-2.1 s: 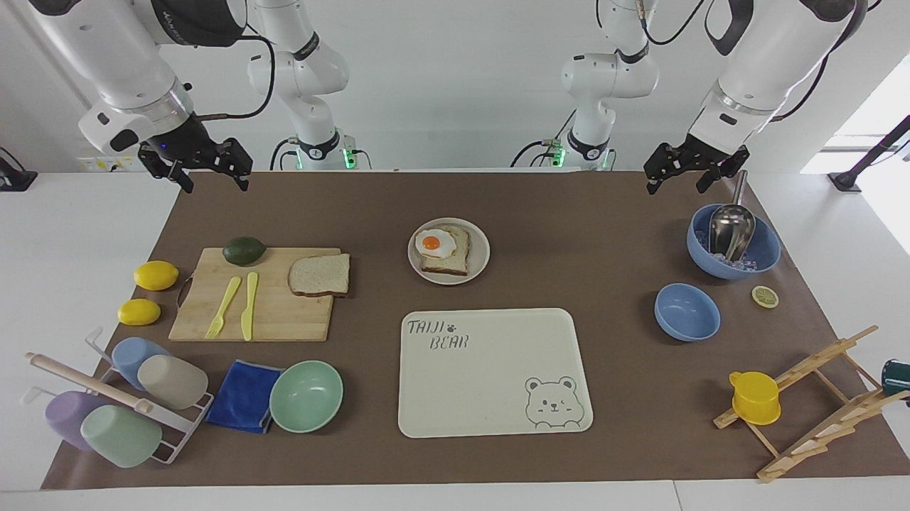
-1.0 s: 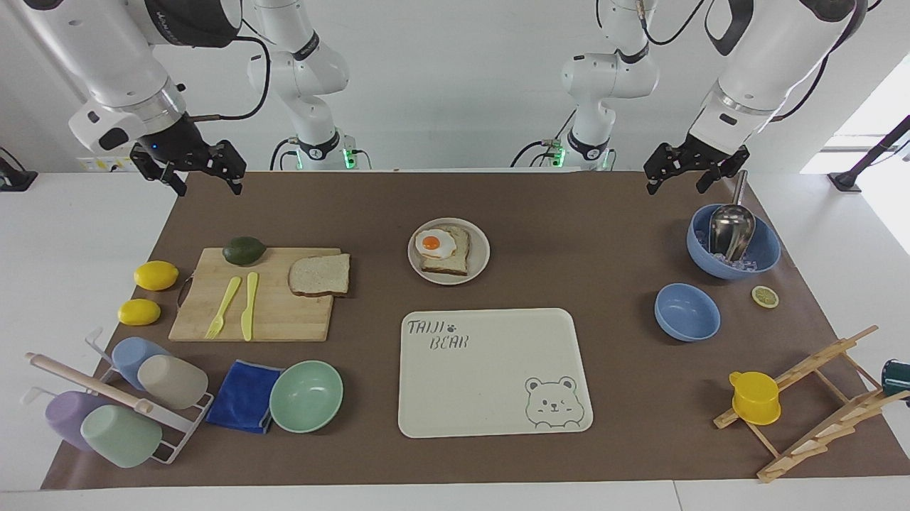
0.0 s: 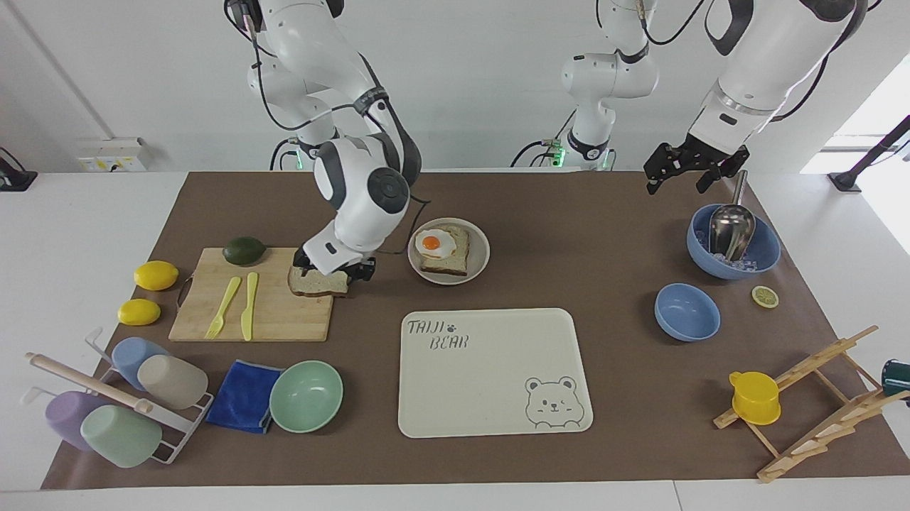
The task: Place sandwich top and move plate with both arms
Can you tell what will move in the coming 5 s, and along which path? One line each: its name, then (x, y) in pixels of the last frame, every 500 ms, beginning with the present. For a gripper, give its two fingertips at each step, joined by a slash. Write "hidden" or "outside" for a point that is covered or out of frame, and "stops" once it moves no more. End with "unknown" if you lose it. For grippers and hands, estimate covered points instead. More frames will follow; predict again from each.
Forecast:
plain bread slice: (320, 274) (320, 274) (320, 274) (319, 275) (322, 273) (361, 233) (409, 230) (426, 237) (433, 239) (438, 241) (451, 246)
robot's right gripper: (305, 272)/(346, 281) (326, 280)/(362, 290) (324, 275)/(359, 284) (326, 272)/(350, 277) (342, 266)/(347, 267) (374, 221)/(377, 222) (426, 217)/(429, 217) (436, 220)/(439, 221) (443, 225)/(446, 225) (450, 226)/(462, 227) (445, 224)/(479, 227)

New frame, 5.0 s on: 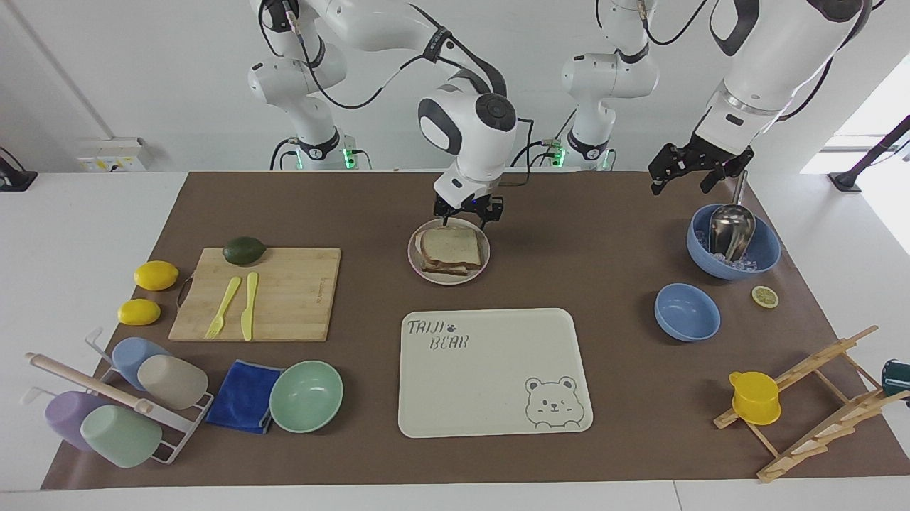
plain bread slice: (451, 246) (451, 246) (451, 246) (451, 246) (451, 246) (451, 246) (451, 246) (452, 247) (452, 249) (456, 254) (473, 266)
round white plate: (449, 251) (449, 251) (449, 251) (449, 251) (449, 251) (449, 251) (449, 251) (451, 251) (450, 253) (453, 257) (469, 270)
bread slice with fried egg: (444, 248) (444, 248) (444, 248) (444, 248) (444, 248) (444, 248) (444, 248) (446, 250) (447, 252) (450, 257) (467, 271)
robot's left gripper: (659, 190)/(704, 188) (642, 211)/(685, 206) (576, 236)/(616, 236) (518, 260)/(557, 261) (493, 262)/(527, 264) (488, 258)/(517, 261) (480, 254)/(509, 256) (486, 255)/(499, 256) (486, 252)/(487, 253) (490, 253)/(491, 253) (513, 259)/(514, 259)
robot's right gripper: (446, 224)/(478, 227) (379, 215)/(423, 218) (277, 218)/(323, 224) (216, 201)/(263, 202) (194, 199)/(242, 201) (186, 202)/(236, 202) stops

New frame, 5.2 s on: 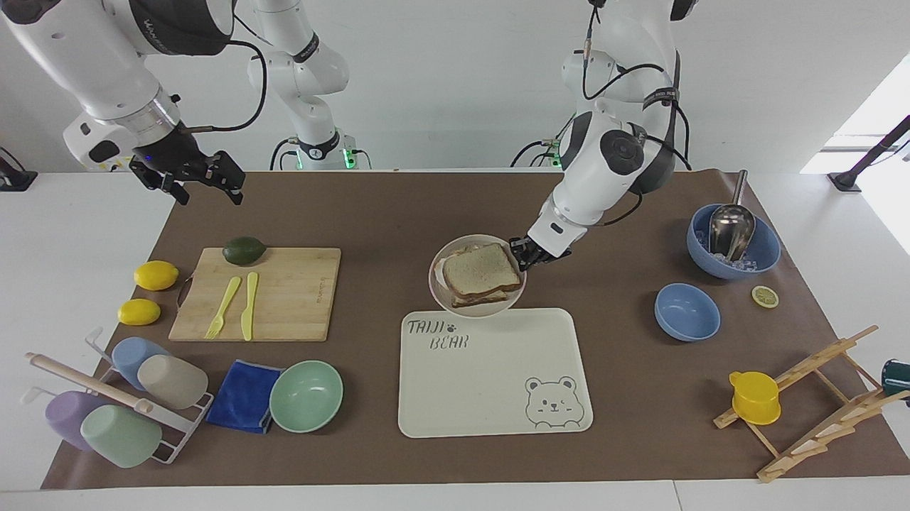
plain bread slice: (481, 271) (489, 301) (496, 330) (499, 350) (503, 361) stops
round white plate: (476, 275) (484, 304) (491, 332) (495, 354) (499, 365) stops
bread slice with fried egg: (475, 277) (483, 306) (489, 335) (493, 355) (497, 365) stops
robot's left gripper: (522, 268)/(523, 268) (530, 294)/(532, 294) (536, 321)/(538, 321) (539, 340)/(540, 340) (541, 349)/(542, 349) (538, 351)/(546, 349) (531, 350)/(565, 344) (544, 346)/(579, 340) (608, 305)/(648, 298) (647, 238)/(693, 236) (665, 196)/(711, 195)

